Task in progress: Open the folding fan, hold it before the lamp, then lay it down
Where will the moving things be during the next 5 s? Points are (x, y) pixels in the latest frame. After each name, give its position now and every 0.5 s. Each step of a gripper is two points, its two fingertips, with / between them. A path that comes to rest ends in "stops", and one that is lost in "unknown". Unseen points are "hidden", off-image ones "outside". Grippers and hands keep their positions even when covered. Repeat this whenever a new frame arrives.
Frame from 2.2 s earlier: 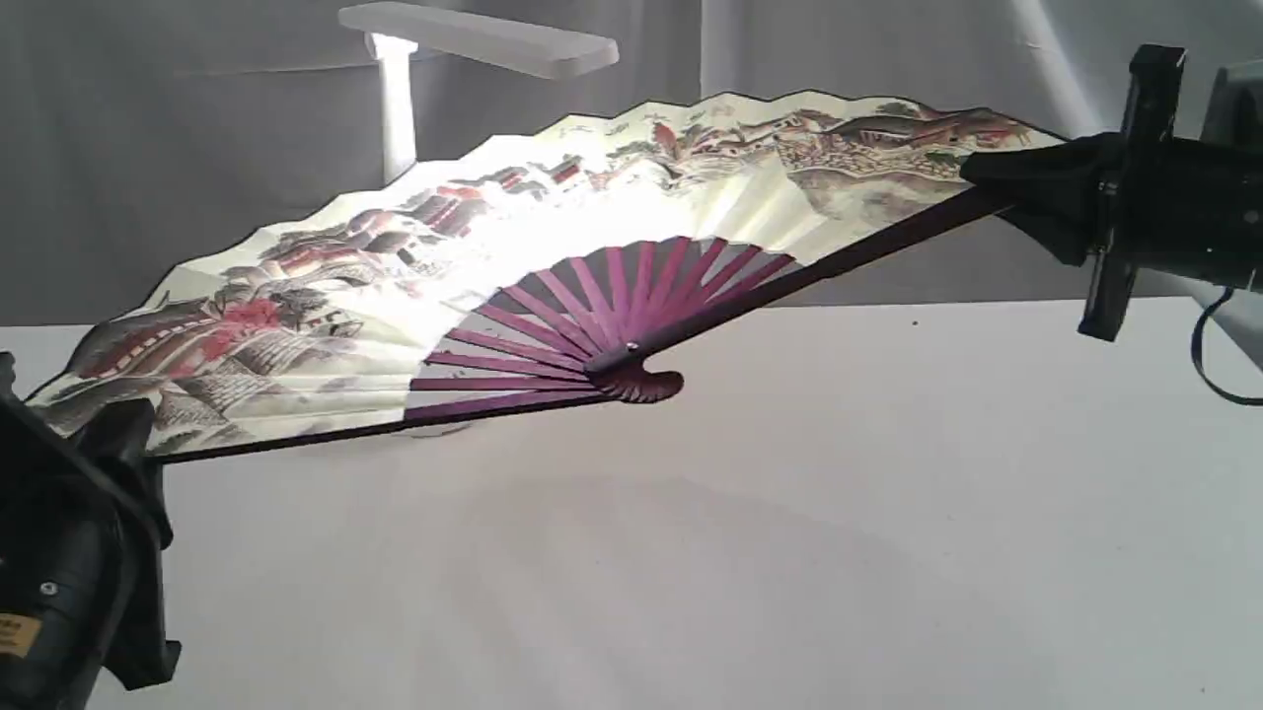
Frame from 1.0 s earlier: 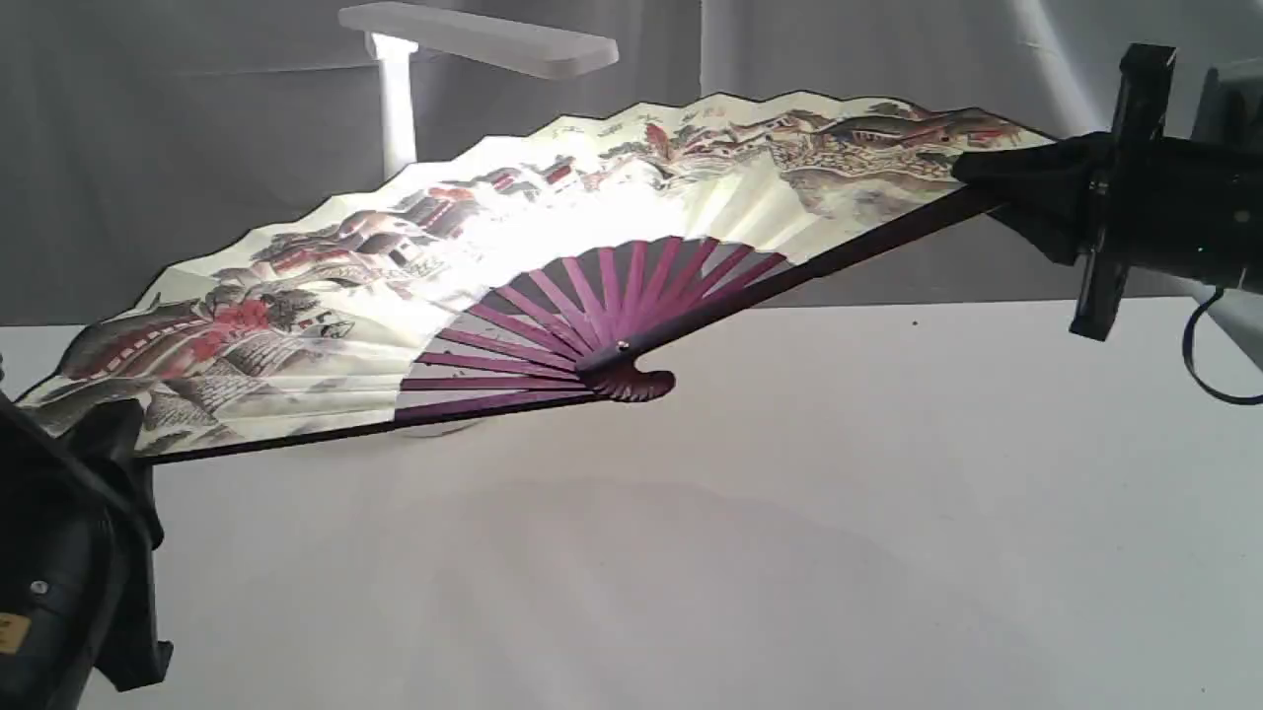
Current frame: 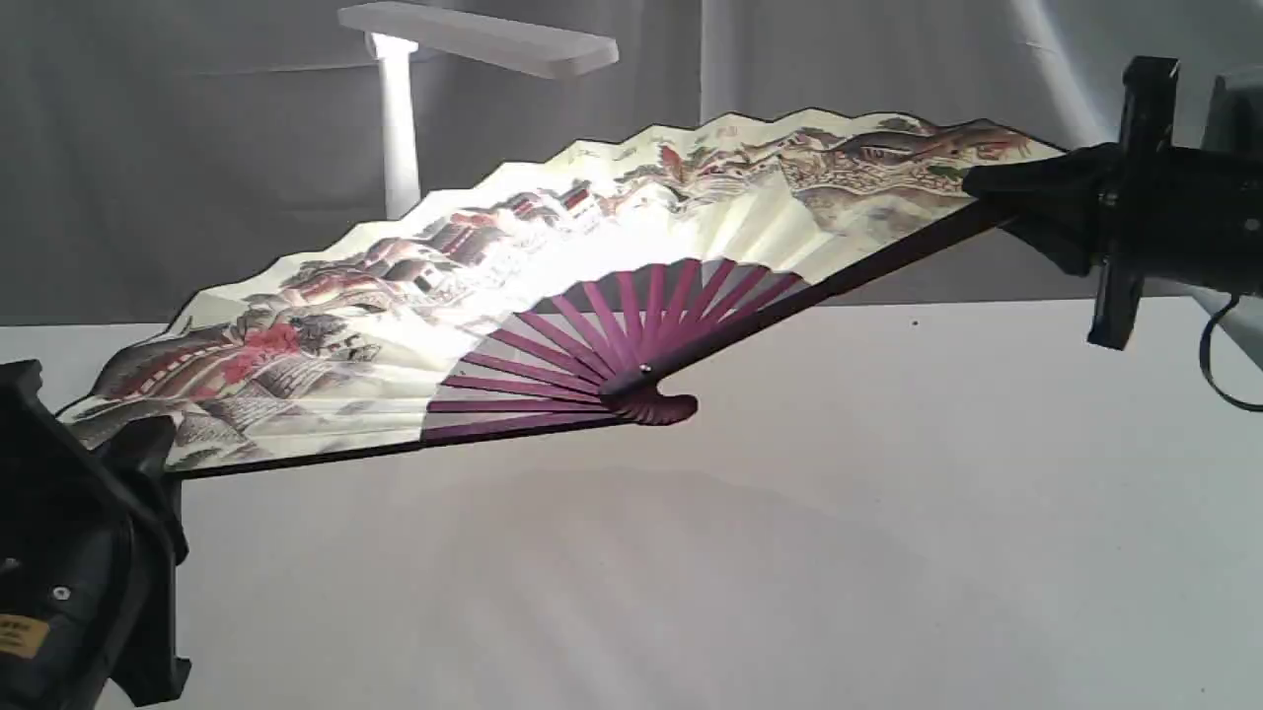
painted folding fan: (560, 292) (616, 310) (666, 334) (724, 366) (772, 400) (798, 451) (803, 489) (805, 511) stops
robot's left gripper: (162, 439)/(161, 436) (232, 421)/(231, 418) (277, 447)/(277, 444) (387, 429)/(387, 427) (450, 439)/(450, 437) (482, 478)/(482, 476) (505, 536)/(506, 530) (502, 568)/(529, 498) (412, 558)/(474, 501) (286, 578)/(355, 551) (169, 577)/(169, 577)
robot's right gripper: (965, 190)/(965, 199) (1002, 216)/(1003, 226) (1034, 244)/(1035, 254) (1102, 294)/(1105, 305) (1132, 321)/(1143, 348) (1100, 385)/(1133, 451) (1106, 476)/(1161, 540) (1104, 500)/(1161, 563) (1080, 485)/(1133, 545) (992, 506)/(1049, 543) (1011, 550)/(1079, 552)

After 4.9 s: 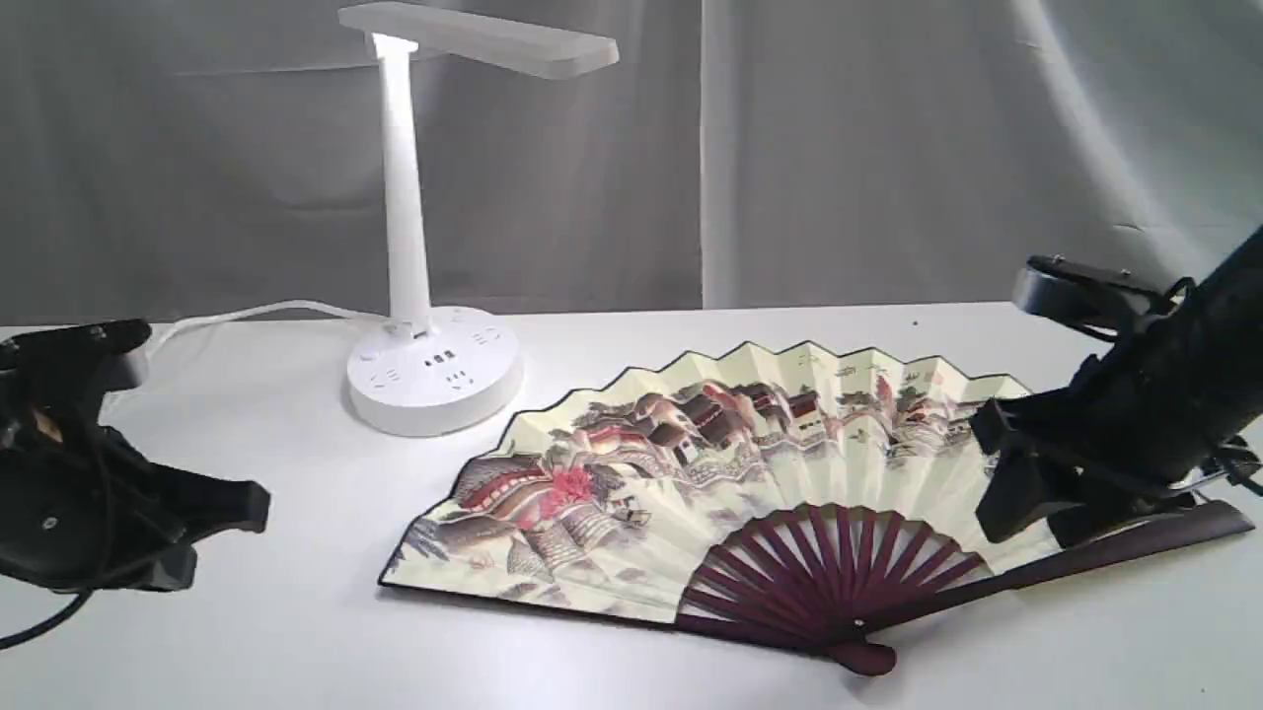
robot's left gripper: (188, 569)/(190, 568) (135, 615)/(135, 615) (119, 644)/(119, 644) (113, 627)/(113, 627) (38, 628)/(38, 628) (8, 584)/(8, 584) outside outside outside outside outside
robot's right gripper: (985, 532)/(1055, 538) (1123, 580)/(1146, 580) outside outside outside outside outside outside outside outside outside

